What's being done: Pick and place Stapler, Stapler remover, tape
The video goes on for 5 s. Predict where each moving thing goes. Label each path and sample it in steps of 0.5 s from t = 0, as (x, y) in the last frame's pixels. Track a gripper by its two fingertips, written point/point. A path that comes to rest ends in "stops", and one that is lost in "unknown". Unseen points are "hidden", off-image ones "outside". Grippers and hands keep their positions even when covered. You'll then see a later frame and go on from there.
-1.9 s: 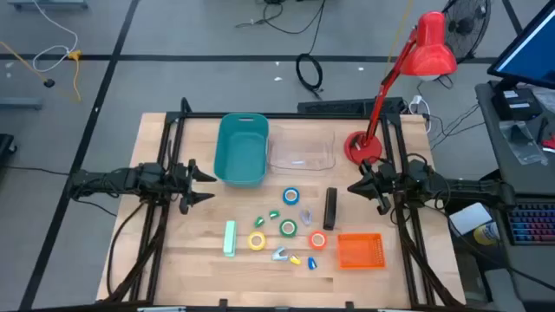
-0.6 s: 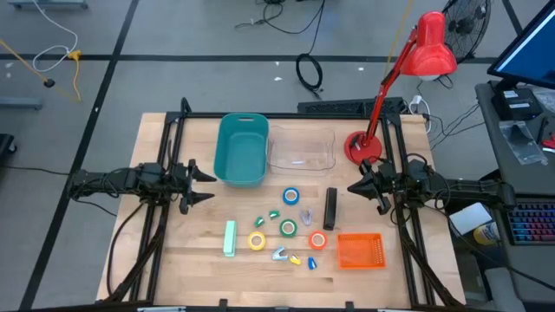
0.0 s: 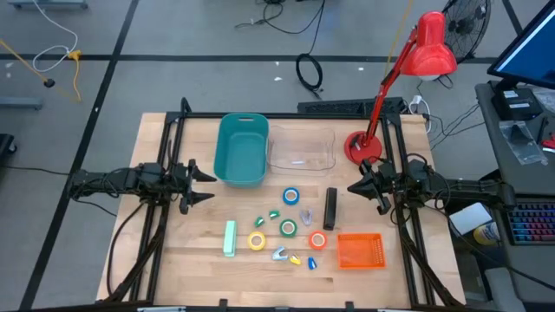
robot's right gripper: (347, 191)/(347, 190) (347, 190)/(347, 190) (348, 190)/(347, 190) (346, 182)/(346, 182) (346, 182)/(346, 182) (345, 182)/(345, 182) (325, 193)/(325, 193) (320, 198)/(320, 197) (332, 205)/(332, 205) stops

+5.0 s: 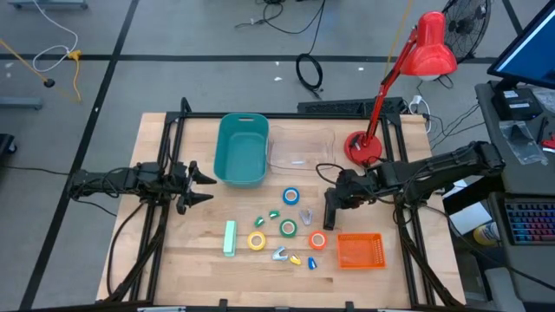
robot's right gripper: (335, 206)/(335, 206) (331, 206)/(339, 206) (320, 205)/(330, 205) (327, 210)/(340, 208) (326, 211)/(339, 209) (326, 214)/(338, 213) (328, 219)/(340, 218) (325, 224)/(337, 223) stops

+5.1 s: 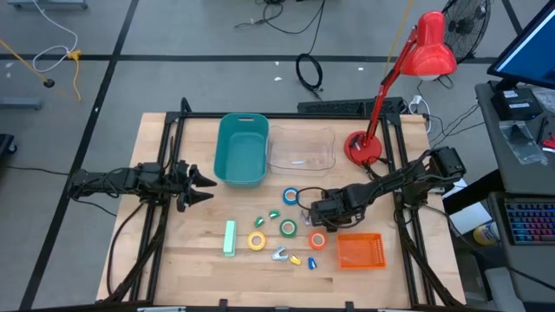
black stapler: (331, 211) (325, 206) (307, 202) (280, 182) (253, 162) (242, 162) (240, 169) (240, 174) stops
robot's left gripper: (216, 185)/(213, 196) (216, 182)/(211, 194) (215, 180)/(211, 190) (215, 177)/(210, 185) (217, 168)/(211, 176) (227, 163)/(223, 172) (235, 161)/(233, 171) (241, 166)/(235, 175) (242, 165)/(236, 173) (240, 166)/(236, 171) (240, 161)/(237, 167)
robot's right gripper: (327, 223)/(335, 222) (326, 217)/(333, 216) (302, 224)/(308, 223) (275, 189)/(280, 185) (250, 177)/(255, 171) (241, 177)/(245, 171) (239, 186)/(242, 180) (237, 190)/(240, 185) (237, 192)/(240, 187) (237, 193)/(240, 187) (242, 204)/(246, 193)

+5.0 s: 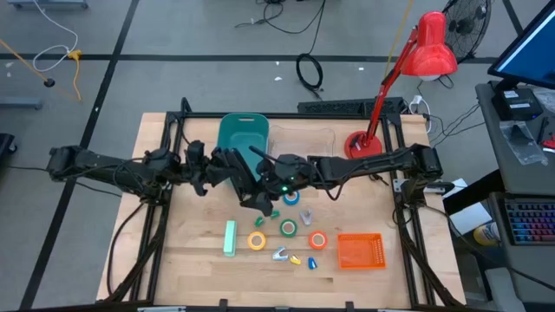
black stapler: (241, 174) (236, 150) (241, 141) (247, 140) (250, 143) (251, 144) (254, 145) (255, 148) stops
robot's left gripper: (240, 161)/(237, 167) (234, 139)/(236, 144) (239, 130)/(242, 133) (249, 130)/(253, 131) (252, 137)/(257, 137) (253, 137)/(258, 138) (255, 137)/(260, 138) (256, 142)/(261, 143) stops
robot's right gripper: (242, 204)/(246, 193) (249, 210)/(254, 199) (270, 191)/(277, 180) (284, 191)/(291, 179) (282, 192)/(290, 181) stops

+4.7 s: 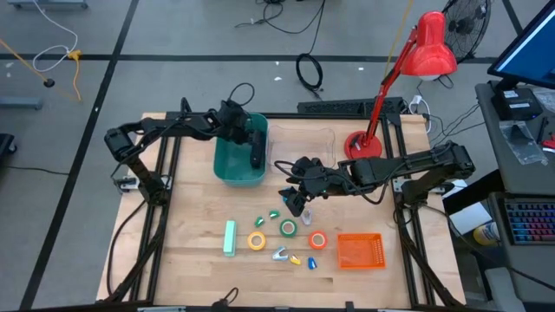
black stapler: (257, 149) (257, 151) (257, 153) (256, 153) (256, 153) (257, 154) (260, 155) (261, 153) (259, 150) (251, 143) (253, 138)
robot's left gripper: (256, 140)/(263, 141) (253, 142)/(259, 142) (252, 147)/(258, 147) (250, 149)/(256, 149) (251, 149)/(257, 149) (250, 151)/(256, 151) (255, 157)/(261, 156) (261, 152)/(262, 152) (261, 150)/(262, 150) (252, 142)/(253, 142) (252, 135)/(253, 135)

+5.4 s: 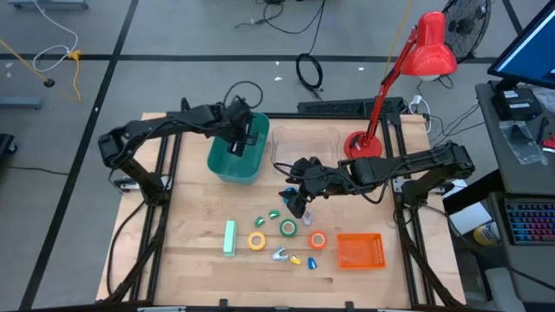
black stapler: (240, 137) (249, 146) (253, 151) stops
robot's left gripper: (243, 137)/(244, 137) (251, 147)/(252, 147) (257, 150)/(262, 151) (252, 133)/(258, 134) (201, 131)/(206, 132) (198, 149)/(203, 150) (208, 156)/(212, 157) (214, 161)/(219, 161) (197, 172)/(202, 172) (202, 199)/(206, 198) (220, 225)/(225, 224)

